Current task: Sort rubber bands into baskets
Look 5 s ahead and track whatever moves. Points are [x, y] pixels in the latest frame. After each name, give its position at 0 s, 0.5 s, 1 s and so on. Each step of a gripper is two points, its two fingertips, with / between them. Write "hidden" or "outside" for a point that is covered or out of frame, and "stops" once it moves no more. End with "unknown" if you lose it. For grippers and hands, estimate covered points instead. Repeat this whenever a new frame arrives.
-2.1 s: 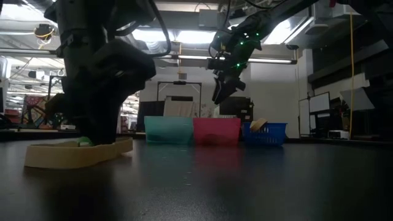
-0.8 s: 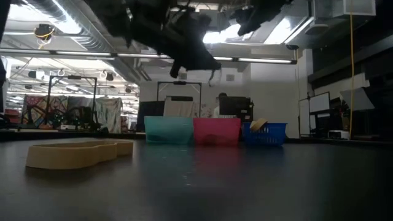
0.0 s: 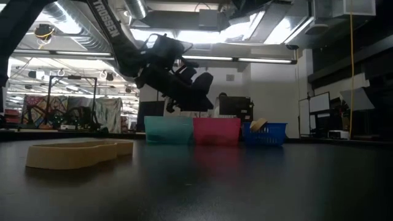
large tan rubber band: [79, 154] [79, 154] [79, 154] [79, 154] [79, 154] [93, 151] [158, 134] [208, 115] [226, 105] [227, 100] [231, 105]
left gripper: [207, 110]/[213, 108] [216, 100]/[222, 95] [188, 97]/[194, 93] [141, 112]/[148, 113] [117, 132]/[126, 133] [125, 142]/[131, 142] [191, 110]/[195, 108] [224, 85]/[227, 82] [231, 72]/[234, 69] [232, 66]/[235, 62] [227, 63]/[231, 59]
right gripper: [230, 9]/[241, 14] [222, 11]/[239, 30] [254, 58]/[269, 55] [272, 94]/[287, 90] [278, 114]/[293, 111] [275, 112]/[289, 110] [268, 104]/[280, 103] [242, 86]/[245, 91] [236, 79]/[241, 85] [234, 81]/[238, 83] [234, 85]/[238, 87]

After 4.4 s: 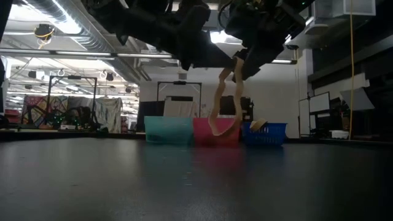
large tan rubber band: [227, 99] [230, 104] [234, 109] [238, 111] [244, 100] [254, 109] [259, 117] [262, 124] stops
left gripper: [233, 66]/[236, 63] [228, 64]/[231, 60] [222, 61]/[227, 56] [213, 55]/[219, 48] [195, 34]/[200, 27] [186, 19]/[193, 10] outside outside [45, 20]/[49, 18] [49, 21]/[53, 19] [52, 22]/[56, 20]
right gripper: [234, 80]/[238, 82] [234, 84]/[238, 86] [234, 88]/[237, 90] [237, 90]/[239, 92] [247, 85]/[249, 87] [254, 95]/[256, 97] [257, 101]/[259, 103] [256, 101]/[259, 103] [257, 79]/[260, 82] [257, 95]/[259, 98] [257, 112]/[259, 114]

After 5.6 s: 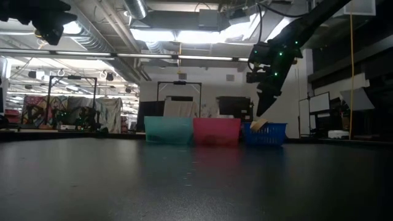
large tan rubber band: [262, 125] [262, 125] [261, 125] [261, 126] [258, 126] [255, 123] [255, 118] [256, 121] [257, 122] [256, 119] [254, 113]
large tan rubber band: [259, 126] [259, 126] [257, 126] [254, 126] [248, 126] [242, 128] [241, 129] [240, 128] stops
teal plastic basket: [169, 130] [169, 130] [167, 130] [166, 130] [160, 130] [154, 130] stops
pink plastic basket: [217, 131] [217, 131] [215, 131] [214, 131] [210, 131] [205, 131] stops
blue slotted basket: [265, 134] [265, 134] [263, 134] [260, 133] [255, 133] [250, 132] [249, 130] [249, 132] stops
left gripper: [53, 45]/[57, 43] [67, 62]/[72, 61] [71, 69]/[76, 68] [72, 74]/[77, 72] [73, 77]/[78, 76] stops
right gripper: [257, 115]/[259, 117] [257, 118]/[260, 120] [258, 121]/[261, 122] [259, 123]/[262, 124] [259, 125]/[263, 126] [258, 120]/[261, 122] [257, 114]/[260, 115] [257, 120]/[260, 122] [257, 120]/[260, 121] [255, 116]/[257, 117] [249, 106]/[251, 108]

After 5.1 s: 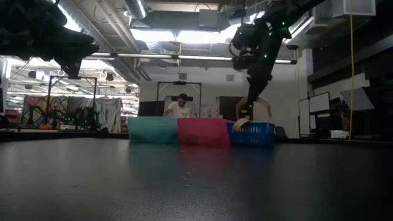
large tan rubber band: [254, 112] [250, 112] [249, 119] [248, 123] stops
large tan rubber band: [241, 125] [242, 126] [243, 126] [243, 126] [243, 126] [243, 126] [243, 126] [242, 125] [242, 123] [242, 121] [240, 113]
right gripper: [247, 104]/[250, 106] [245, 103]/[248, 104] [247, 104]/[250, 105] [245, 104]/[250, 106] [240, 105]/[248, 107] [236, 112]/[246, 118] [238, 119]/[246, 127] [237, 120]/[244, 127] [236, 120]/[241, 125] [235, 121]/[238, 123] [238, 112]/[241, 114]

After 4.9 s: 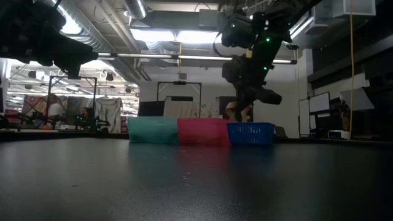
large tan rubber band: [245, 121] [249, 124] [251, 125] [251, 125] [253, 128] stops
large tan rubber band: [238, 112] [245, 117] [246, 118] [247, 117] hidden hidden hidden hidden hidden hidden hidden
right gripper: [235, 110]/[238, 112] [249, 118]/[252, 119] [249, 118]/[252, 119] [250, 117]/[255, 119] [254, 103]/[263, 109] [270, 97]/[275, 102] [280, 97]/[284, 101] [285, 95]/[287, 99] [292, 84]/[293, 88] [299, 70]/[300, 74] [303, 71]/[304, 75]

